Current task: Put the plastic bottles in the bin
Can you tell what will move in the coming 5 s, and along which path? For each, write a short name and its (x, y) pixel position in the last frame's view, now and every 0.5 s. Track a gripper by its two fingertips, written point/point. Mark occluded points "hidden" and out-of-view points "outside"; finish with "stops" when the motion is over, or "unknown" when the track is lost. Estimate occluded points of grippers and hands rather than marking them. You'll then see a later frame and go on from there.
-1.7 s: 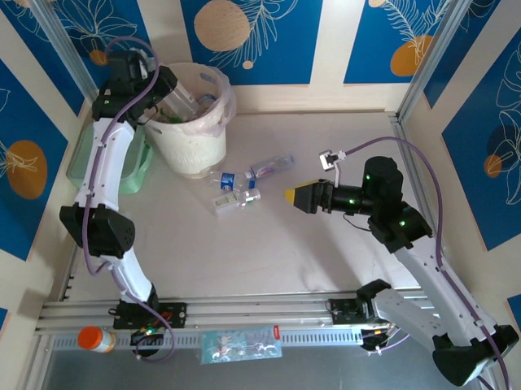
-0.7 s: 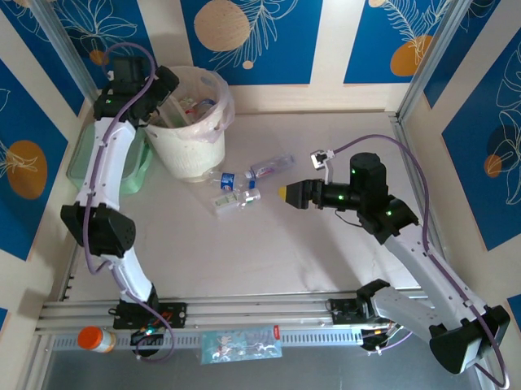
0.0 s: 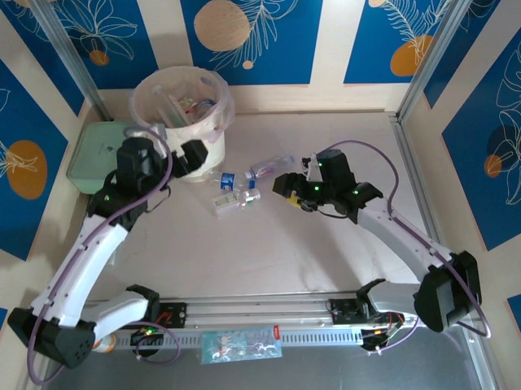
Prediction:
bottle with white and green label: (235, 201) (235, 201) (234, 201) (233, 201) (239, 205) (254, 211) (265, 207) (268, 211) (265, 203) (245, 151) (220, 98)
robot's left gripper: (176, 157)/(201, 145) (183, 190)/(207, 185) (179, 198)/(205, 199) (176, 198)/(204, 201) (177, 198)/(205, 202) (198, 209)/(222, 215) (229, 206)/(247, 212) (259, 214)/(272, 222) (267, 214)/(273, 218) (258, 182)/(267, 187) (213, 103)/(228, 103)
robot's right gripper: (273, 189)/(287, 198) (252, 200)/(264, 216) (249, 191)/(257, 206) (252, 191)/(257, 201) (258, 193)/(262, 202) (274, 198)/(279, 205) (283, 182)/(287, 187) (284, 185)/(287, 189) (284, 187)/(287, 191) (298, 176)/(308, 180) (306, 175)/(318, 181)

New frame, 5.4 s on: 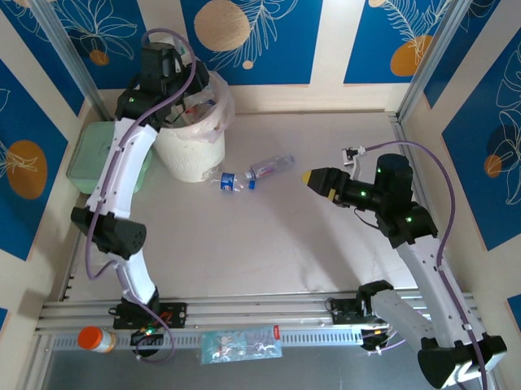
bottle with white and green label: (186, 81) (184, 91) (187, 91) (183, 88) (187, 89) (195, 85) stops
purple-tinted plastic bottle: (270, 167) (270, 167) (270, 167) (270, 167) (270, 167) (270, 167) (270, 167) (270, 167) (271, 170) (274, 172) (282, 163)
robot's left gripper: (185, 77)/(200, 71) (186, 91)/(198, 83) (187, 98)/(210, 84) (174, 79)/(196, 67) (195, 95)/(203, 91) (194, 99)/(203, 93) (169, 90)/(183, 82) (185, 178)/(202, 175) (188, 201)/(204, 200) stops
robot's right gripper: (304, 176)/(316, 184) (300, 176)/(313, 184) (298, 177)/(312, 185) (299, 178)/(313, 187) (299, 179)/(313, 187) (299, 177)/(313, 185) (285, 164)/(304, 175) (277, 155)/(295, 176) (274, 156)/(286, 177) (279, 165)/(285, 179) (291, 155)/(295, 168)

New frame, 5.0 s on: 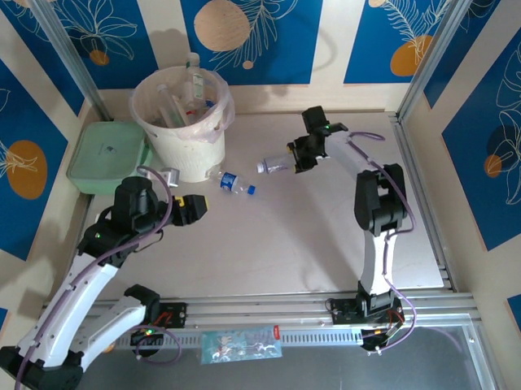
purple-tinted plastic bottle: (282, 163) (284, 176) (280, 197) (279, 200) (278, 202) (233, 138) (191, 87) (173, 91) (174, 99) stops
robot's left gripper: (189, 201)/(206, 200) (203, 196)/(224, 198) (250, 202)/(271, 212) (277, 208)/(288, 216) (283, 208)/(288, 212) (263, 180)/(269, 181) (188, 92)/(198, 86) (167, 86)/(177, 79) (172, 100)/(185, 95) (171, 106)/(194, 98) (143, 91)/(169, 83)
robot's right gripper: (291, 156)/(295, 168) (291, 159)/(298, 169) (278, 180)/(286, 185) (273, 186)/(279, 190) (277, 184)/(282, 187) (299, 167)/(315, 174) (305, 171)/(323, 177) (306, 174)/(327, 179) (304, 173)/(324, 179) (301, 179)/(320, 187) (285, 187)/(307, 189)

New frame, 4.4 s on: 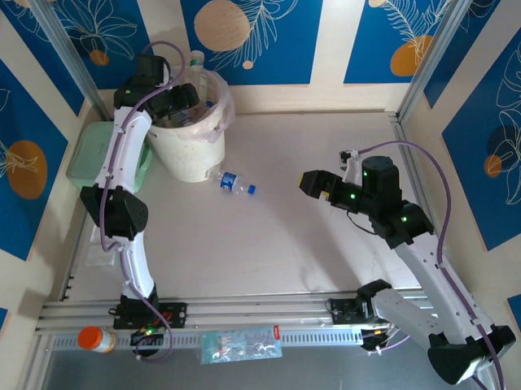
Pepsi bottle with blue cap: (230, 182) (230, 182) (230, 182) (230, 183) (226, 186) (222, 188) (230, 197) (239, 205) (243, 208) (242, 201) (241, 194)
robot's left gripper: (172, 107)/(192, 99) (148, 91)/(174, 82) (166, 140)/(185, 136) (182, 198)/(199, 195) (184, 208)/(202, 210) (177, 206)/(197, 208) (177, 207)/(198, 207) (183, 209)/(203, 206) (185, 209)/(205, 206) (189, 196)/(213, 192) (223, 172)/(236, 172)
robot's right gripper: (301, 179)/(321, 186) (293, 183)/(314, 188) (259, 190)/(279, 187) (233, 179)/(252, 174) (226, 189)/(240, 184) (224, 192)/(234, 188) (244, 207)/(254, 205) (242, 216)/(257, 210) (246, 223)/(258, 216) (243, 208)/(254, 201) (234, 208)/(240, 200)

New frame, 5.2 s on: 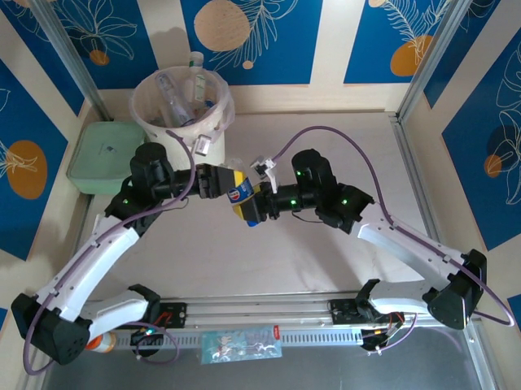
Pepsi bottle with blue cap: (241, 192) (242, 187) (210, 136) (159, 77) (140, 99) (151, 105) (156, 114) (161, 119) stops
robot's left gripper: (236, 173)/(244, 176) (246, 175)/(251, 179) (215, 126)/(224, 126) (141, 71)/(156, 63) (125, 94)/(138, 84) (140, 102)/(154, 90) (132, 97)/(148, 85) (153, 96)/(158, 93) (150, 95)/(163, 88) (147, 148)/(178, 145) (149, 191)/(179, 194)
robot's right gripper: (235, 208)/(241, 200) (236, 203)/(242, 195) (251, 190)/(266, 177) (269, 187)/(285, 177) (273, 189)/(290, 180) (272, 188)/(290, 180) (271, 188)/(289, 180) (270, 188)/(288, 181) (272, 186)/(292, 178) (289, 188)/(316, 170) (319, 182)/(348, 174)

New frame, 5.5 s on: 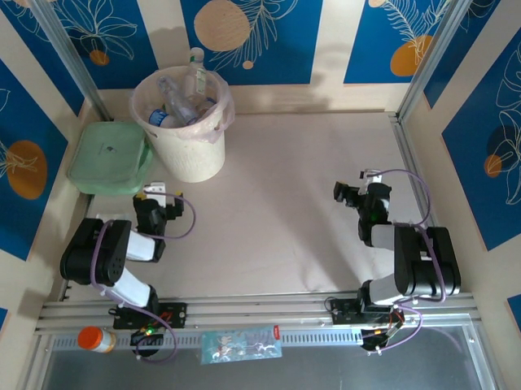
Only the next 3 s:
robot's left gripper: (146, 194)/(174, 193) (153, 183)/(182, 184) stops
robot's right gripper: (342, 183)/(369, 187) (330, 181)/(356, 180) (328, 181)/(354, 180) stops

